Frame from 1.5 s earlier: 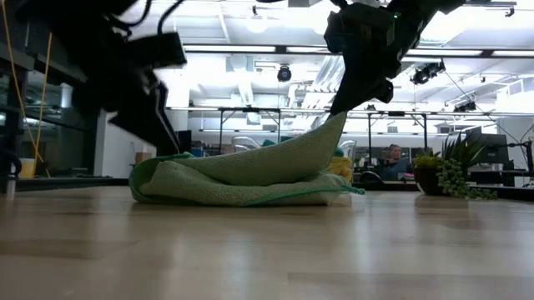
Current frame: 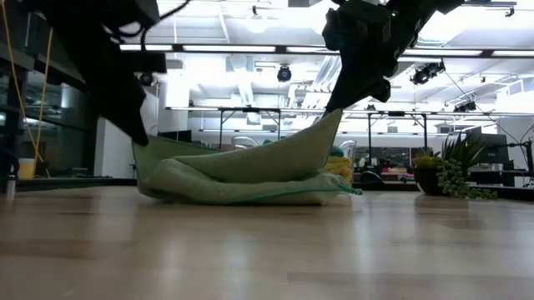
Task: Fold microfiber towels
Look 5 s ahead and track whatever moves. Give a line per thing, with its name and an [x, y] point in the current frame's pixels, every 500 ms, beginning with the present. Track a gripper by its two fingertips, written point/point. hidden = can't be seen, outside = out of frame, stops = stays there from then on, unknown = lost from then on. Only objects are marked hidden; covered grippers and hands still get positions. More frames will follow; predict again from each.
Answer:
light green microfiber towel: [244, 172] [244, 171] [244, 171] [244, 171] [252, 161] [258, 129] [246, 83] [273, 97] [276, 119] [291, 148] [285, 171]
robot's left gripper: [143, 140]/[145, 145] [141, 128]/[143, 123] [167, 124]/[172, 114] [163, 143]/[167, 138] [167, 142]/[169, 141] [193, 31]/[193, 31] outside outside [131, 35]/[131, 35] [97, 79]/[97, 79] [164, 111]/[164, 111]
robot's right gripper: [329, 112]/[329, 112] [329, 112]/[329, 112] [329, 112]/[329, 112] [329, 112]/[329, 112] [330, 112]/[330, 112] [336, 42]/[336, 42] outside outside [439, 10]/[439, 10] outside [419, 117]/[419, 117]

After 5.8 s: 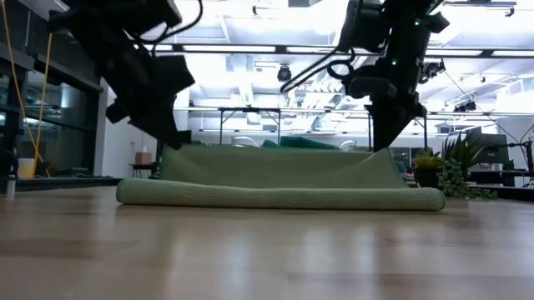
light green microfiber towel: [280, 180] [280, 183] [279, 187] [279, 193] [279, 196] [279, 196] [279, 196] [283, 196] [304, 197] [326, 197] [385, 195]
robot's left gripper: [179, 146]/[179, 146] [180, 162]/[180, 162] [181, 157]/[182, 157] [179, 154]/[183, 157] [176, 107]/[180, 103] [178, 21]/outside [177, 16]/outside [177, 18]/outside [177, 18]/outside [177, 24]/[174, 4] [177, 25]/[174, 6]
robot's right gripper: [379, 153]/[379, 153] [373, 167]/[373, 167] [370, 165]/[370, 165] [364, 164]/[375, 164] [401, 151]/[413, 151] [410, 127]/[424, 135] [407, 142]/[427, 154] [387, 197]/[409, 203] [379, 197]/[401, 205] [395, 210]/[398, 211] [487, 184]/[487, 184]

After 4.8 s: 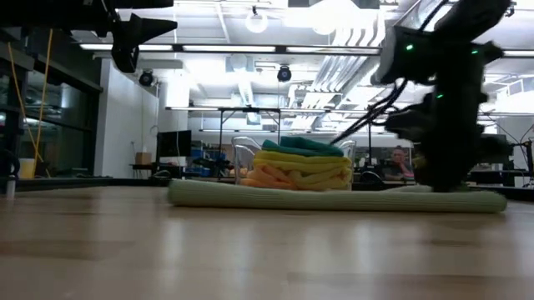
light green microfiber towel: [337, 197] [399, 189] [404, 179] [373, 174] [363, 176] [359, 184] [357, 191] stops
robot's left gripper: [177, 24]/[174, 4] [178, 29]/[176, 11] [178, 30]/[176, 12] [178, 30]/[176, 12] [178, 31]/[176, 13] [178, 31]/[176, 13] [178, 33]/[177, 15] [190, 40]/[188, 23] [250, 78]/[256, 64] [289, 153]/[305, 143] [276, 176]/[294, 167]
robot's right gripper: [437, 201]/[437, 201] [497, 162]/[497, 162] [414, 137]/[414, 137] [331, 123]/[331, 123] [321, 142]/[321, 142] [307, 138]/[311, 144] [289, 94]/[301, 118] [305, 79]/[317, 100] [390, 69]/[399, 75] [415, 65]/[425, 77] [416, 73]/[426, 83]

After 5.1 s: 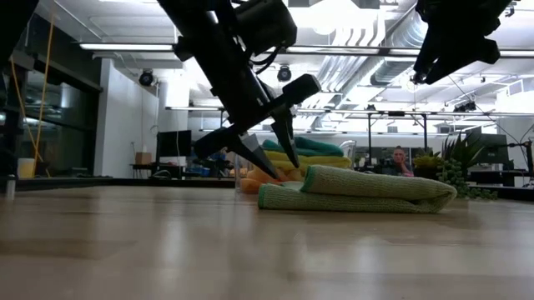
light green microfiber towel: [357, 191] [370, 191] [374, 191] [374, 190] [374, 189] [372, 188] [364, 187] [356, 189] stops
robot's left gripper: [276, 175]/[295, 166] [281, 200]/[300, 191] [295, 191]/[313, 180] [298, 189]/[315, 178] [319, 174]/[320, 173] [321, 146]/[321, 146] [308, 150]/[308, 150] [292, 148]/[292, 148] [292, 149]/[296, 146] [281, 156]/[293, 146] [274, 42]/[279, 26]
robot's right gripper: [416, 73]/[426, 83] [413, 71]/[423, 82] [410, 69]/[420, 80] [406, 68]/[416, 78] [405, 67]/[416, 78] [406, 68]/[417, 78] [406, 68]/[417, 79] [406, 70]/[417, 80] [405, 74]/[416, 83] [407, 74]/[418, 83] [401, 69]/[413, 80]

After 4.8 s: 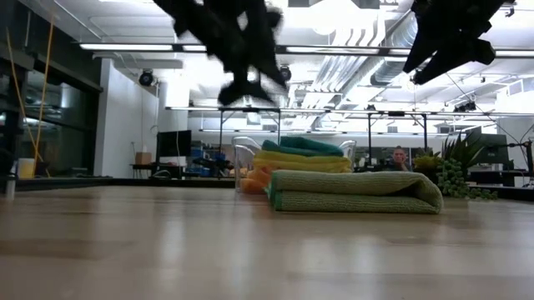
light green microfiber towel: [355, 192] [355, 192] [355, 192] [355, 192] [355, 192] [357, 191] [378, 188] [334, 146] [290, 103] [280, 103] [293, 130]
robot's left gripper: [276, 114]/[285, 101] outside outside outside outside outside outside outside stops
robot's right gripper: [406, 73]/[417, 83] [383, 48]/[393, 64] [370, 39]/[381, 60] [371, 145]/[391, 153] [369, 175]/[404, 181] [366, 201]/[398, 206] [385, 183]/[386, 184] [349, 77]/[349, 77] [303, 42]/[303, 42] [277, 80]/[277, 80] [309, 131]/[309, 131]

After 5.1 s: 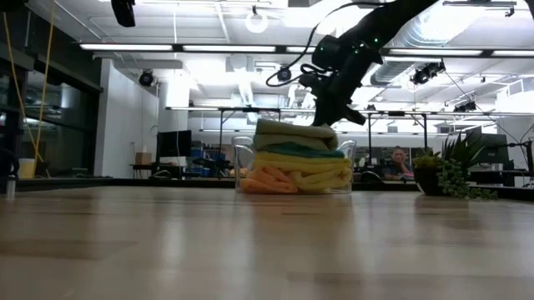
robot's right gripper: [313, 133]/[313, 133] [311, 144]/[318, 147] [313, 110]/[324, 115] [295, 138]/[297, 139] [290, 157]/[290, 157] [291, 137]/[291, 138] [310, 44]/[310, 44] outside outside outside outside

